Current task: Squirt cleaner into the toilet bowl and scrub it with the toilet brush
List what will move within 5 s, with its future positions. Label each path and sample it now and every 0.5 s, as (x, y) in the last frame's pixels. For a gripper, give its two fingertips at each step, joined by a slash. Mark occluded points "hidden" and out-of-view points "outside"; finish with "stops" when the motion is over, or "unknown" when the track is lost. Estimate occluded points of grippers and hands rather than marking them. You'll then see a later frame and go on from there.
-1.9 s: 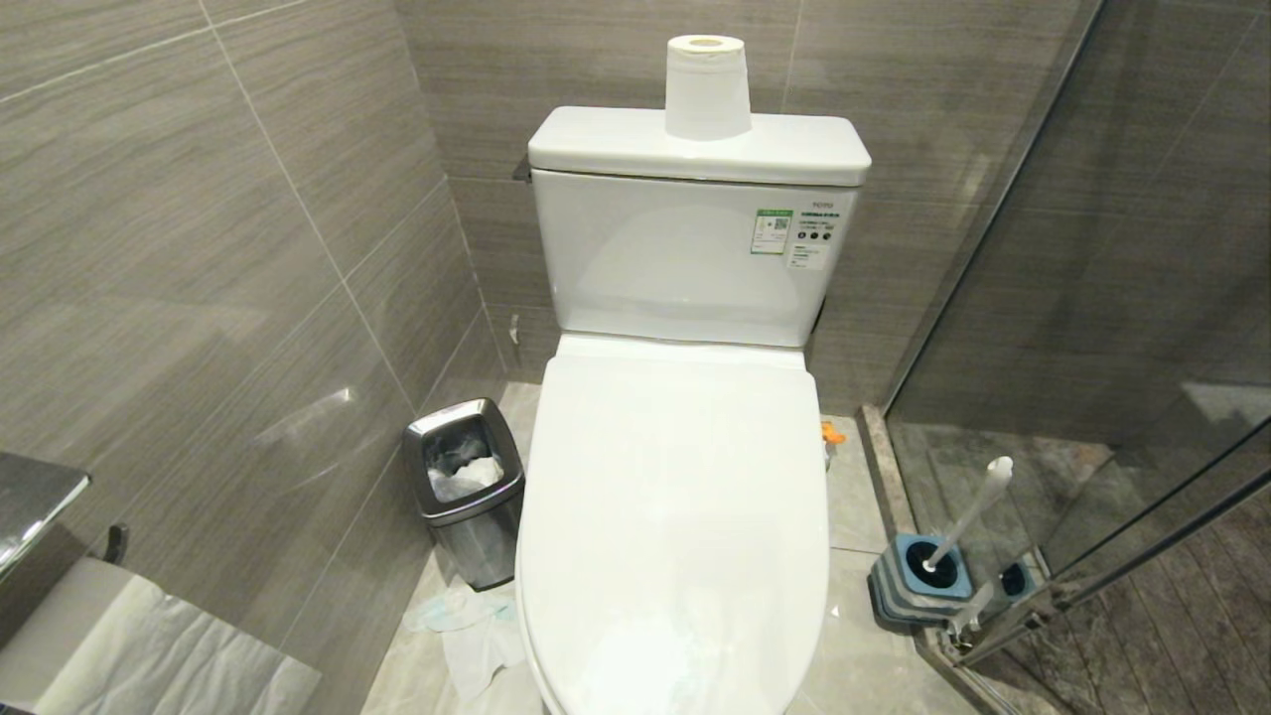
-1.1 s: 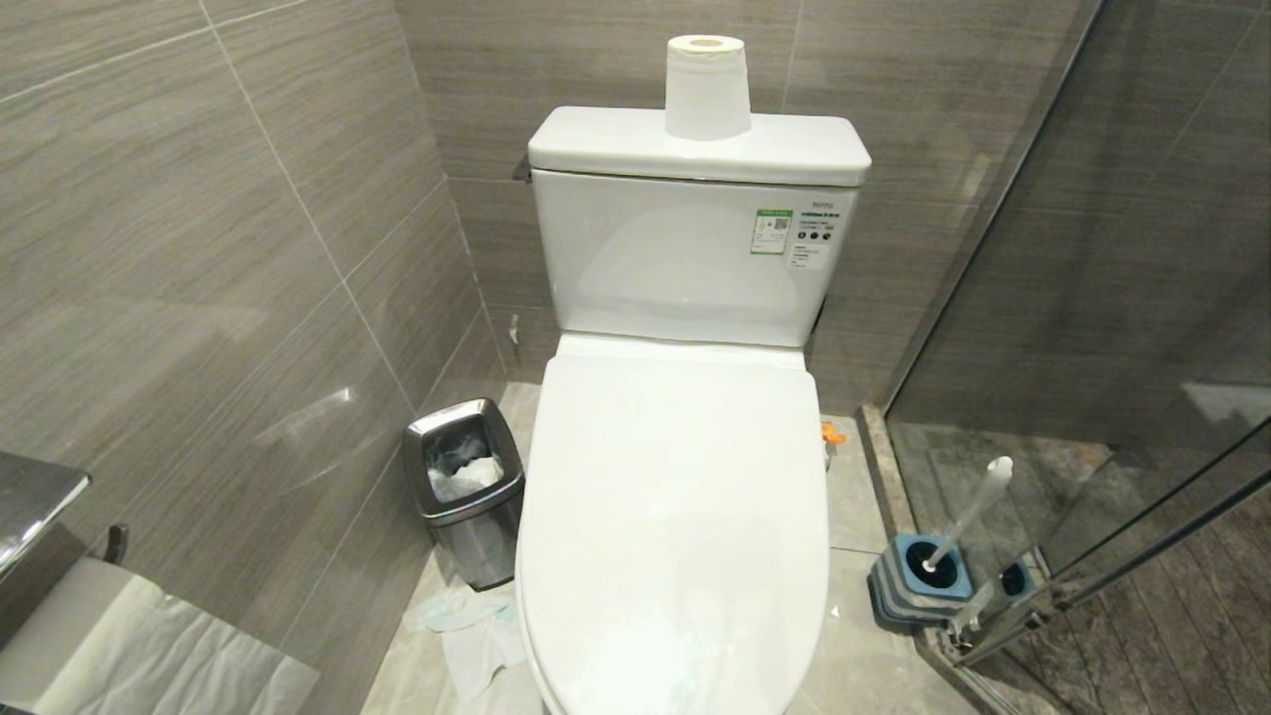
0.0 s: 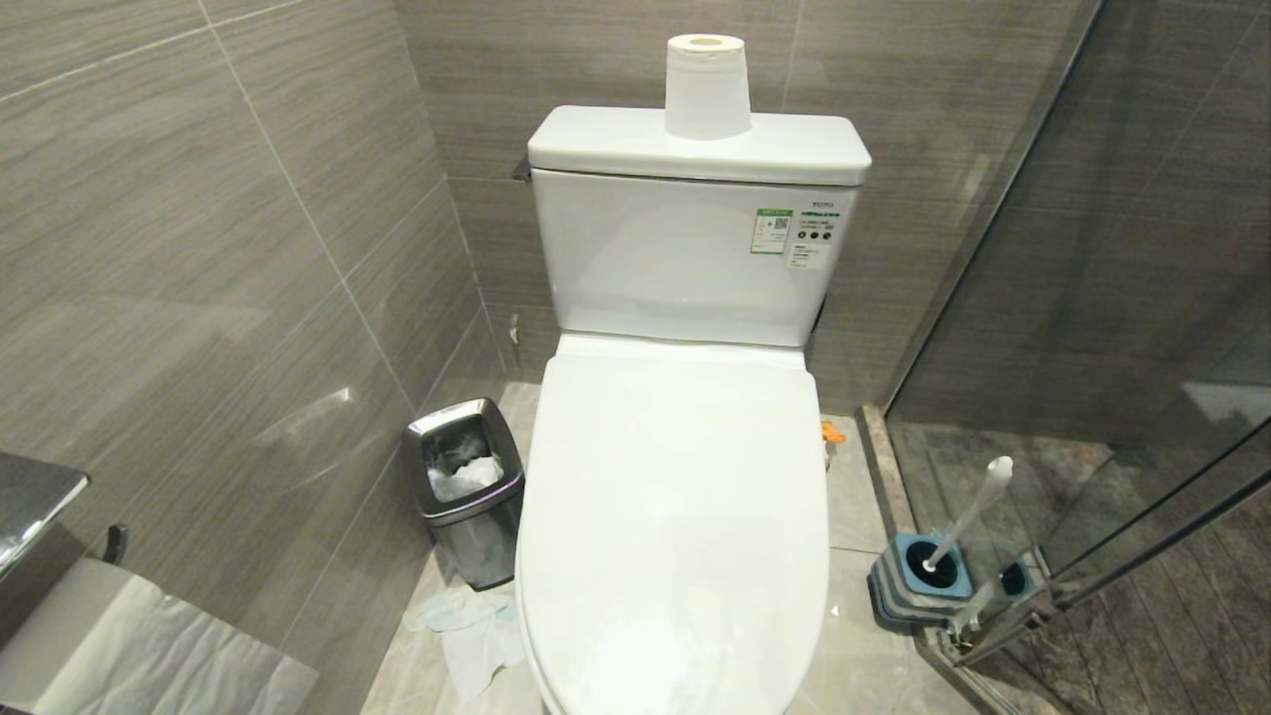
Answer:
robot's left gripper: outside (15, 337)/(19, 338) (97, 282)/(101, 283) (170, 269)/(174, 270) (258, 295)/(262, 296) (337, 385)/(339, 386) (376, 441)/(378, 442) (415, 481)/(418, 482) (435, 518)/(438, 519) (463, 548)/(465, 548) (503, 556)/(505, 556)

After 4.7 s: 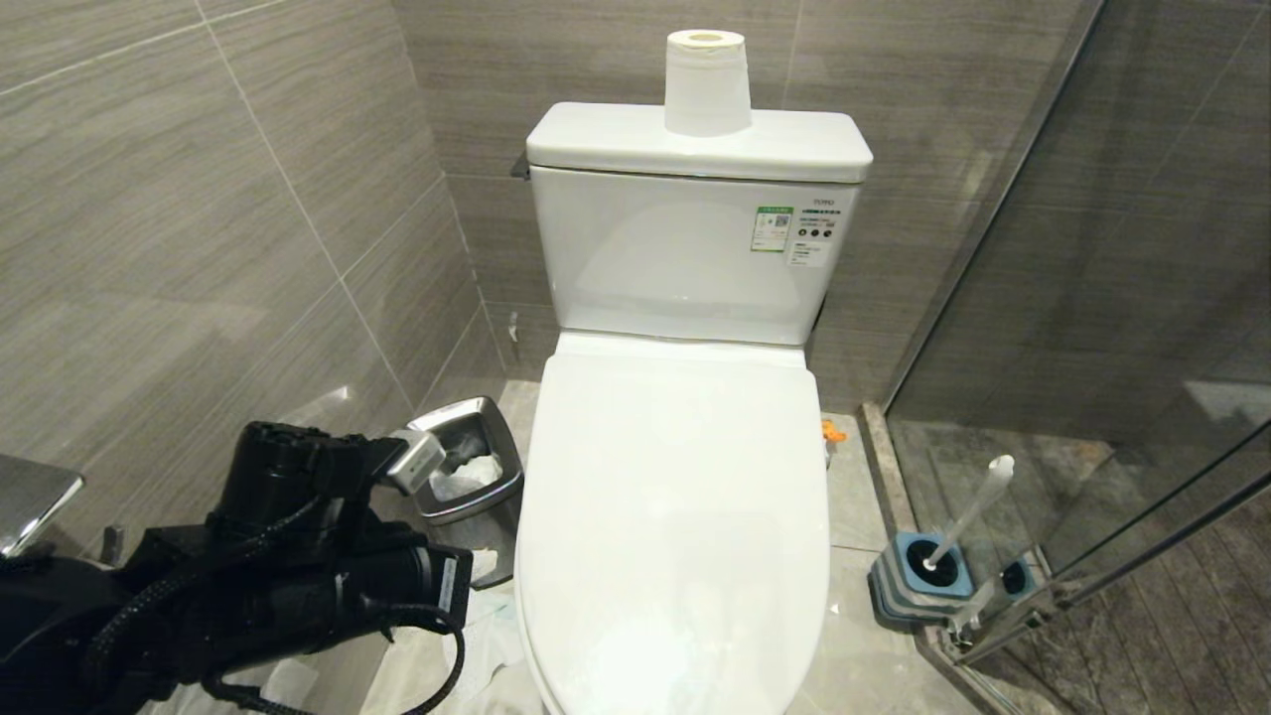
robot's left gripper: (486, 557)/(489, 557) (513, 561)/(515, 560) (503, 564)/(504, 563) (472, 551)/(473, 551) (467, 575)/(467, 574) (465, 582)/(466, 581) (468, 603)/(469, 603) (489, 617)/(490, 617) (495, 612)/(496, 612) (494, 619)/(495, 619) (491, 595)/(491, 595)

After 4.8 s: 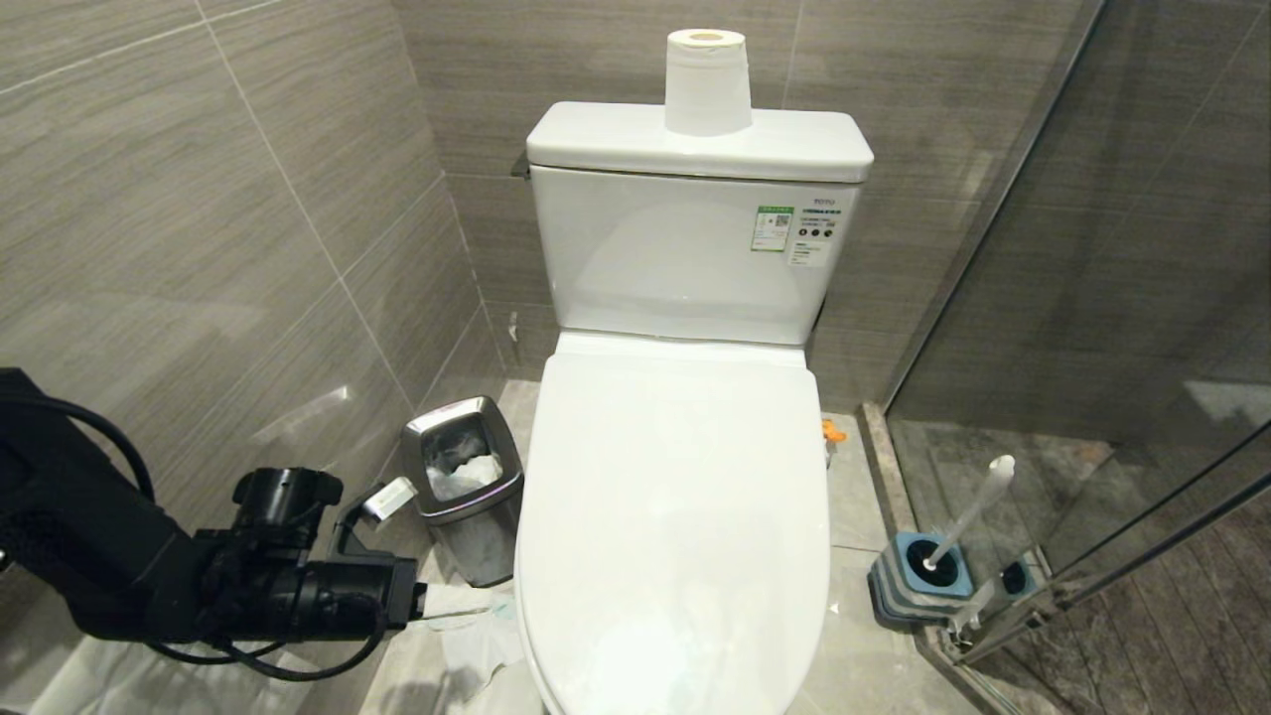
robot's left gripper: (489, 603)/(490, 603) (491, 593)/(492, 592) (482, 589)/(483, 588) (480, 590)/(480, 590) (483, 616)/(483, 616) (485, 625)/(485, 624) (487, 627)/(487, 626) (488, 623)/(490, 621) (477, 626)/(487, 613) (479, 626)/(487, 614) (471, 635)/(489, 623)

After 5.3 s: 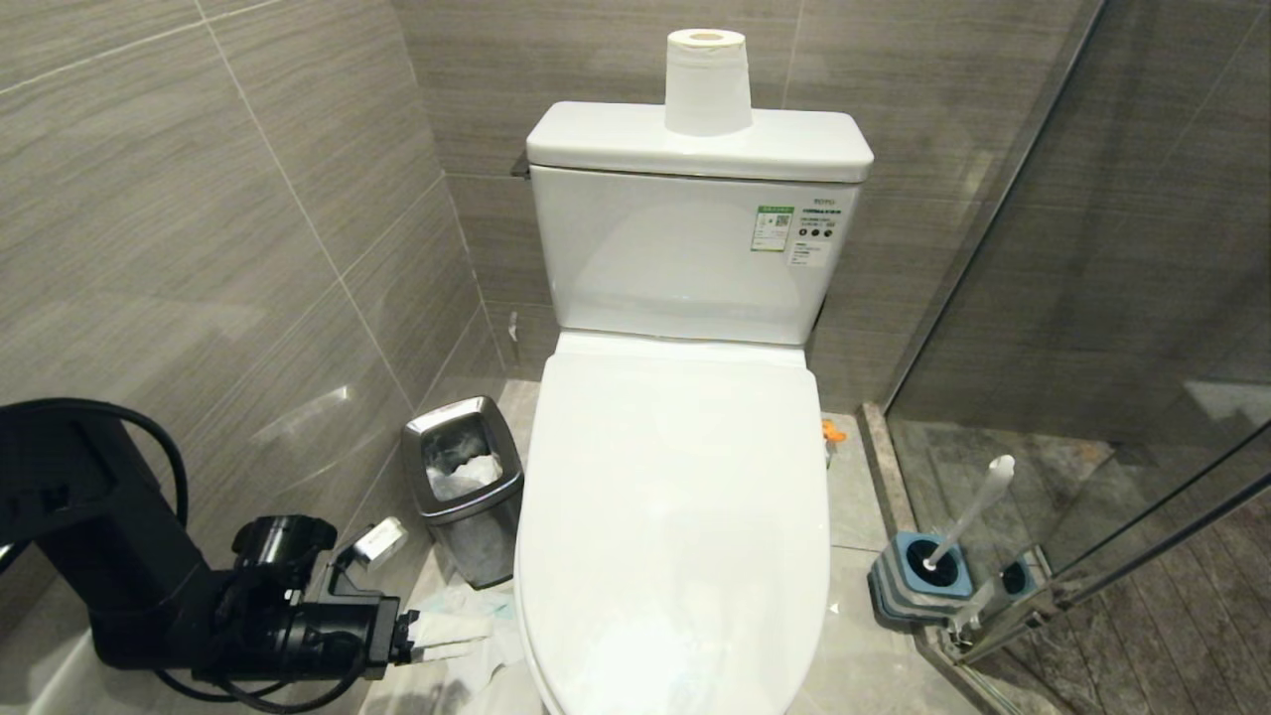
robot's left gripper: (471, 646)/(490, 631) (482, 654)/(489, 631) (500, 655)/(507, 635) (506, 628)/(519, 612) (494, 624)/(503, 601) (487, 636)/(493, 616) (496, 643)/(509, 633) (509, 641)/(527, 638) (516, 634)/(537, 632) stops

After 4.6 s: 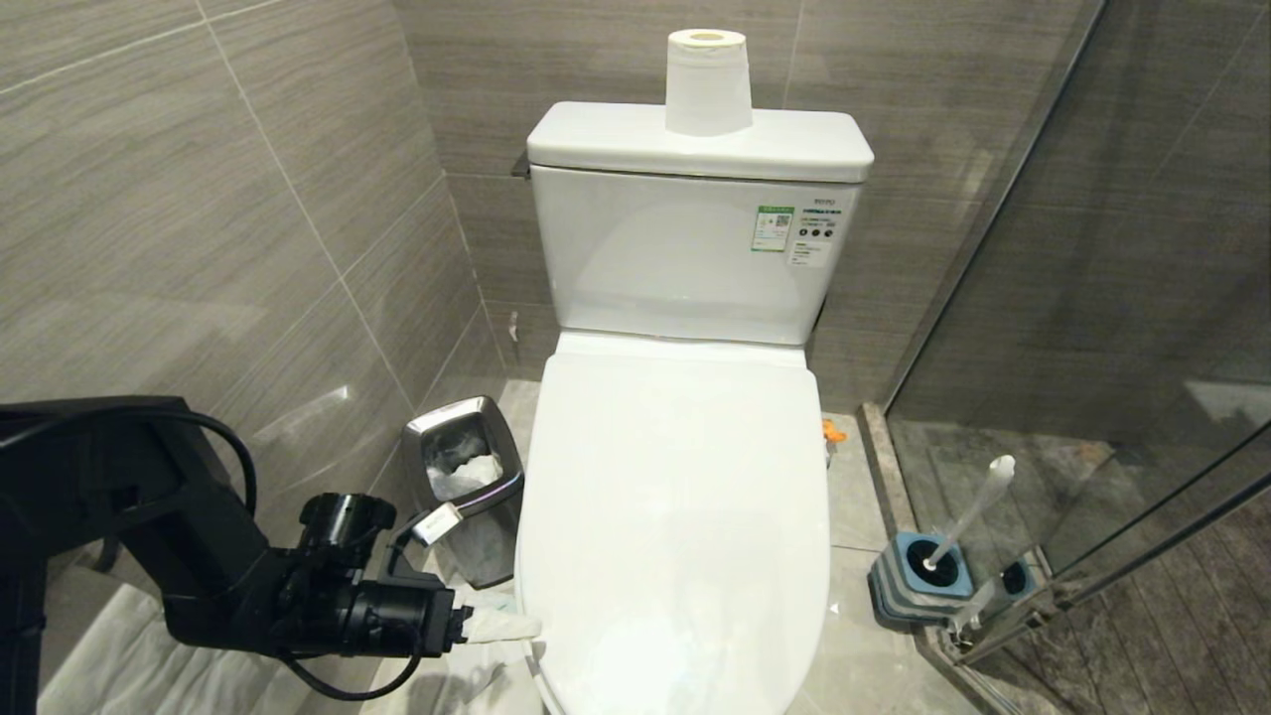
robot's left gripper: (516, 629)/(541, 630) (521, 629)/(540, 629) (522, 630)/(542, 632) (527, 623)/(554, 633) (531, 626)/(561, 639) (538, 634)/(563, 646) (540, 632)/(566, 640) (543, 631)/(565, 636) (550, 602)/(569, 593) (558, 567)/(573, 544) (547, 562)/(560, 533)

